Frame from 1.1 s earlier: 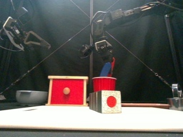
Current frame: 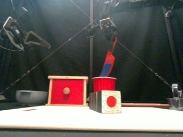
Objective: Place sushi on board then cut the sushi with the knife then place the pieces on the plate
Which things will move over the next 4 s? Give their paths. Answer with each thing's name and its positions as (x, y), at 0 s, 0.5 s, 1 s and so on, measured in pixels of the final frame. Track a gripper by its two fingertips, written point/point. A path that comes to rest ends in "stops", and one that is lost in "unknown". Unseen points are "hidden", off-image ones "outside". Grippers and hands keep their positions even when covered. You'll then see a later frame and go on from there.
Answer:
red plastic knife: (109, 60) (116, 41) (116, 33) (112, 40) (109, 47) (104, 54) (101, 60) (100, 64) (99, 67)
left gripper: (50, 47)/(48, 48) (51, 41)/(49, 43) (53, 33)/(52, 35) (56, 36)/(56, 40) (58, 38)/(60, 45) (64, 46)/(66, 54) (74, 60)/(74, 68) (79, 68)/(78, 74) (80, 69)/(78, 73)
right gripper: (110, 51)/(112, 51) (120, 31)/(122, 31) (126, 24)/(127, 25) (125, 33)/(126, 34) (124, 41)/(126, 42) (122, 49)/(123, 50) (118, 54)/(120, 55) (117, 57)/(119, 58) (117, 59)/(118, 59)

